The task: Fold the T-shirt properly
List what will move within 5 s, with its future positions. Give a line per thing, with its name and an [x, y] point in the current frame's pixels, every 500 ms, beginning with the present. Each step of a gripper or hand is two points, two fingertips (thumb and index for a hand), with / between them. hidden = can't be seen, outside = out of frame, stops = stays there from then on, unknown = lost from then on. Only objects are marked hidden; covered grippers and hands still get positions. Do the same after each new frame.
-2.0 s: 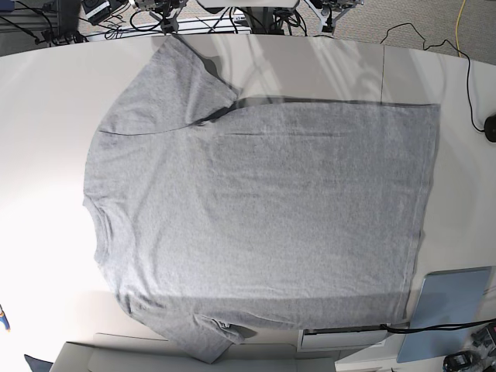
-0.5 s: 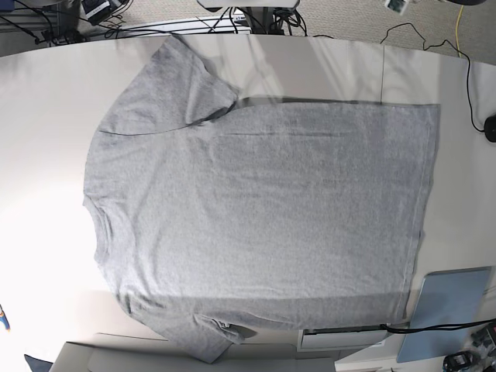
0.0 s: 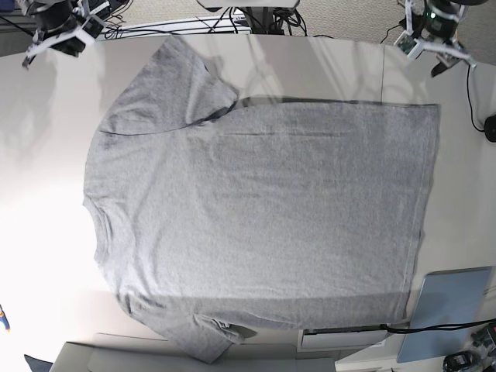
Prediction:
grey T-shirt: [251, 206] [251, 206] [251, 206] [250, 207] [250, 208] [250, 208] [250, 208] [250, 209] [249, 199] [247, 184] [248, 177]
hand on the left: outside outside outside [19, 46]/[3, 37] [16, 32]/[2, 39] [17, 20]/[2, 40] [19, 17]/[3, 40] [19, 17]/[3, 37] outside outside outside
robot's left gripper: [434, 76]/[416, 60] [428, 104]/[414, 84] [424, 118]/[412, 97] [433, 138]/[422, 119] [422, 120]/[421, 119] [417, 125]/[416, 123] [418, 125]/[417, 123] [418, 125]/[417, 123] [421, 124]/[420, 122] [426, 90]/[425, 88] [428, 61]/[427, 60]
robot's right gripper: [76, 43]/[72, 49] [86, 53]/[76, 72] [85, 53]/[74, 73] [81, 54]/[70, 73] [88, 69]/[78, 88] [121, 73]/[117, 91] [136, 86]/[133, 103] [142, 100]/[138, 118] [128, 99]/[127, 100] [121, 61]/[120, 62] [119, 33]/[119, 35]

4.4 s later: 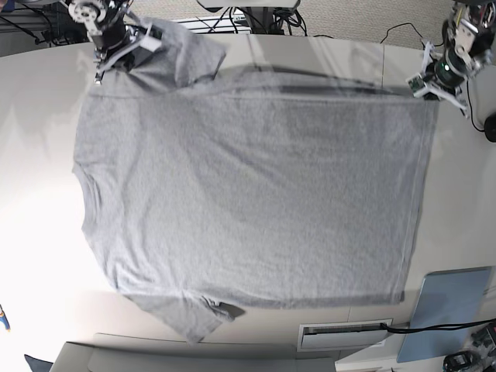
grey T-shirt: [247, 185] [248, 178] [248, 172] [249, 172] [249, 185] [249, 189] [249, 191] [248, 195] stops
robot's left gripper: [424, 96]/[423, 94] [426, 68]/[425, 66] [435, 63]/[434, 61] [433, 110]/[431, 108] [420, 125]/[418, 124] [420, 143]/[418, 142] [421, 148]/[419, 147] [425, 170]/[423, 169] [428, 175]/[426, 174] [434, 181]/[415, 170] [413, 162]/[412, 162]
robot's right gripper: [121, 68]/[121, 70] [120, 38]/[120, 39] [114, 44]/[114, 45] [98, 107]/[97, 108] [110, 137]/[109, 138] [112, 151]/[110, 153] [112, 160]/[111, 161] [111, 160]/[110, 161] [112, 160]/[110, 161] [113, 159]/[104, 168] [106, 149]/[106, 149]

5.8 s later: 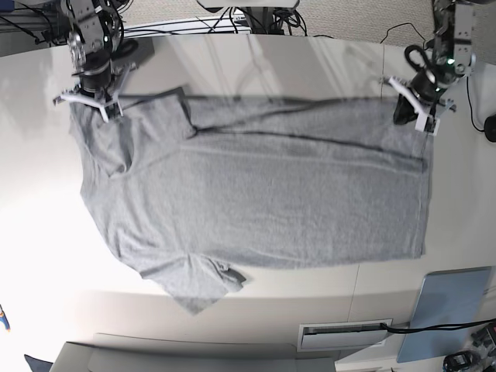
grey T-shirt: [248, 186] [250, 153] [259, 139] [259, 139] [257, 136] stops
hand on the left: outside outside outside outside outside outside outside [31, 98]/[11, 105] [34, 102]/[10, 108] [37, 107]/[9, 111] [34, 109]/[7, 112]
robot's left gripper: [399, 117]/[399, 117] [406, 87]/[406, 87] [418, 74]/[418, 74] [418, 72]/[418, 72] [412, 67]/[411, 67] [446, 140]/[422, 132] [466, 199]/[446, 201] [453, 205]/[433, 208] [439, 208]/[422, 209] [435, 209]/[431, 209] [437, 212]/[422, 213]
robot's right gripper: [106, 98]/[106, 98] [96, 51]/[96, 51] [104, 62]/[104, 62] [101, 63]/[101, 64] [96, 48]/[96, 48] [86, 111]/[76, 115] [95, 142]/[75, 147] [98, 138]/[79, 144] [100, 138]/[80, 144] [99, 146]/[79, 152] [97, 147]/[77, 152]

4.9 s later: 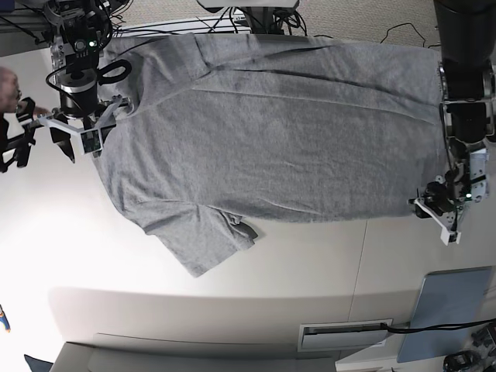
grey T-shirt: [257, 136] [257, 136] [257, 136] [257, 136] [257, 136] [257, 131] [258, 124] [259, 117] [258, 103] [255, 94] [253, 91]
hand on the left: [40, 112]/[8, 113] [13, 102]/[3, 110] [11, 101]/[2, 109] [10, 101]/[2, 109] [10, 101]/[2, 109] outside outside outside outside outside outside
robot's left gripper: [437, 212]/[421, 213] [424, 209]/[423, 209] [419, 208]/[418, 208] [416, 210]/[415, 210] [416, 209]/[415, 209] [416, 210]/[415, 210] [411, 214]/[410, 214] [431, 173]/[430, 173] [424, 129]/[423, 129] [427, 121]/[426, 120] [439, 129]/[438, 129]
robot's right gripper: [98, 148]/[78, 153] [97, 147]/[77, 152] [111, 181]/[92, 186] [135, 219]/[119, 222] [146, 220]/[132, 223] [141, 214]/[141, 214] [133, 226]/[132, 226] [119, 159]/[118, 159] [97, 119]/[96, 120] [93, 97]/[92, 98] [90, 97]/[89, 97]

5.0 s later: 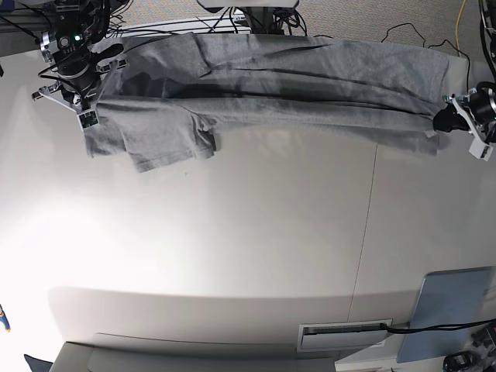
robot's left gripper: [439, 129]/[438, 129] [441, 126]/[440, 125] [456, 113]/[455, 113] [451, 113]/[446, 112] [450, 131]/[434, 132] [448, 122]/[435, 125] [436, 124]/[435, 124] [444, 121]/[426, 124] [430, 123]/[426, 124] [448, 115]/[447, 115] [443, 95]/[437, 96]

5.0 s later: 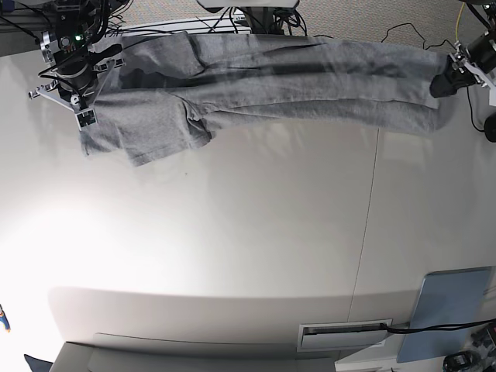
robot's right gripper: [85, 94]/[84, 95] [102, 85]/[91, 91] [95, 121]/[77, 127] [116, 160]/[99, 162] [137, 157]/[122, 159] [141, 155]/[139, 155] [139, 177]/[138, 177] [157, 105]/[156, 106] [176, 50]/[174, 52] [178, 37]/[171, 44] [181, 39]/[172, 47]

